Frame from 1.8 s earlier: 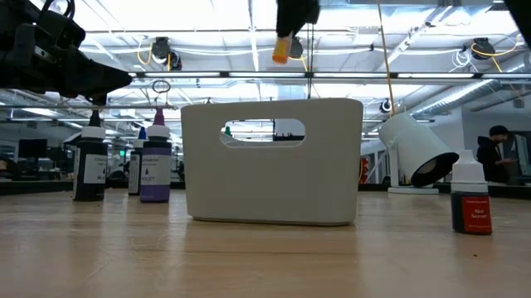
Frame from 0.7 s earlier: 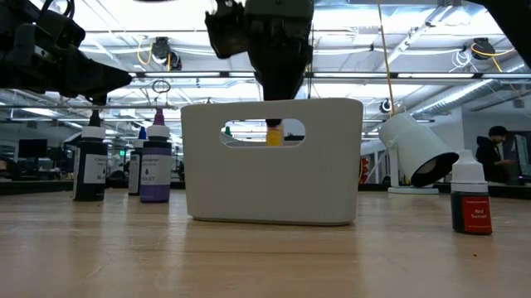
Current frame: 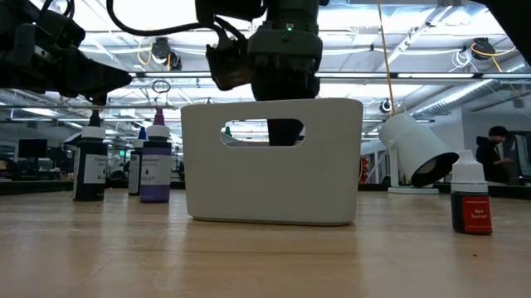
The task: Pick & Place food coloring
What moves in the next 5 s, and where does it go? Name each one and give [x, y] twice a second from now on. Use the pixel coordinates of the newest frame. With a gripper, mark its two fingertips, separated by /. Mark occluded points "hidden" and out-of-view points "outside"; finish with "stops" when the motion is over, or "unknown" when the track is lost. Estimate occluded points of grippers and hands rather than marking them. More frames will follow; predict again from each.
red food coloring bottle: [470, 194] [470, 194] [470, 194] [470, 194] [470, 194] [470, 194] [471, 194] [472, 194] [472, 195] [453, 193] [450, 192]
robot's right gripper: [282, 164]/[282, 165] [282, 180]/[282, 180] [281, 181]/[281, 181] [274, 176]/[275, 176] [319, 102]/[321, 108] [427, 108]/[427, 114] [455, 154]/[454, 160] [470, 176]/[468, 179] [476, 187]/[474, 191] [455, 188]/[454, 191] [451, 188]/[449, 191]

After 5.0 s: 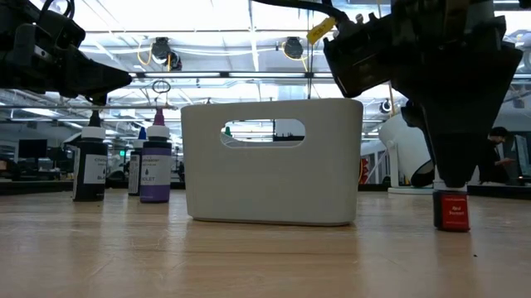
red food coloring bottle: [450, 192] [433, 148] [406, 112] [339, 107] [298, 123] hidden hidden hidden hidden hidden hidden
robot's right gripper: [451, 188]/[449, 191] [438, 186]/[436, 187] [406, 93]/[406, 96] [319, 59]/[320, 61] [302, 120]/[302, 121] [305, 142]/[305, 143] [309, 166]/[309, 166] [305, 178]/[305, 177] [305, 176]/[306, 176] [311, 136]/[313, 137] [471, 49]/[471, 57]

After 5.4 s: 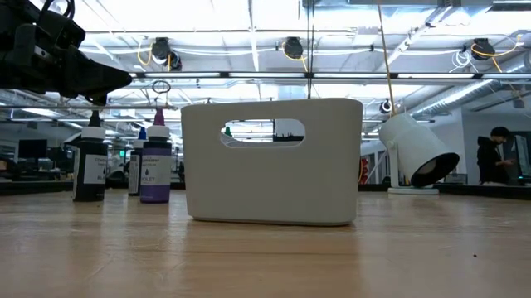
robot's right gripper: outside outside outside outside outside outside outside outside outside [447, 61]/[447, 66] [318, 61]/[319, 63]

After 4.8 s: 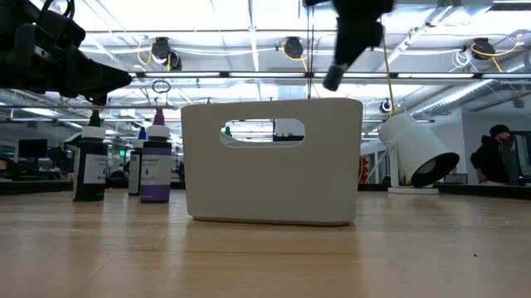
small dark food coloring bottle: [337, 71] [305, 105] hidden hidden hidden hidden hidden hidden hidden hidden hidden
robot's right gripper: [337, 62]/[338, 65] [311, 100]/[311, 101] [325, 147]/[325, 147] [329, 167]/[329, 167] [329, 173]/[329, 173] [329, 181]/[329, 182] [330, 182]/[331, 183] [327, 169]/[329, 170] [341, 124]/[343, 128] [512, 88]/[510, 96] outside

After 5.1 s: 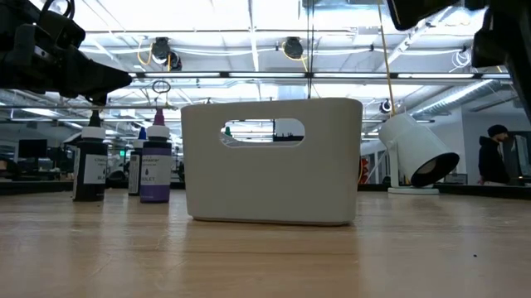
robot's right gripper: outside outside outside outside [408, 75]/[407, 79] [333, 94]/[334, 96] [324, 130]/[325, 131] [326, 153]/[327, 154] [329, 170]/[329, 170] [330, 177]/[330, 178] [327, 178]/[327, 179]

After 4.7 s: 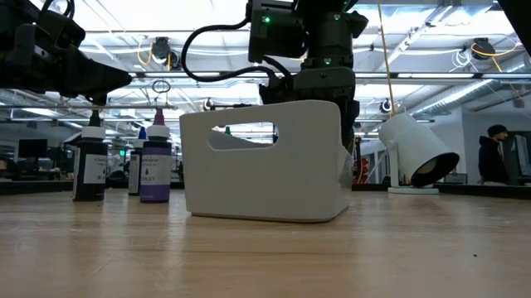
robot's right gripper: [330, 177]/[331, 178] [325, 176]/[327, 177] [327, 175]/[328, 176] [329, 168]/[331, 170] [336, 139]/[338, 143] [377, 110]/[378, 112] [367, 102]/[364, 108] [399, 97]/[394, 101] [409, 100]/[405, 102] [412, 94]/[408, 97] [416, 97]/[411, 101]

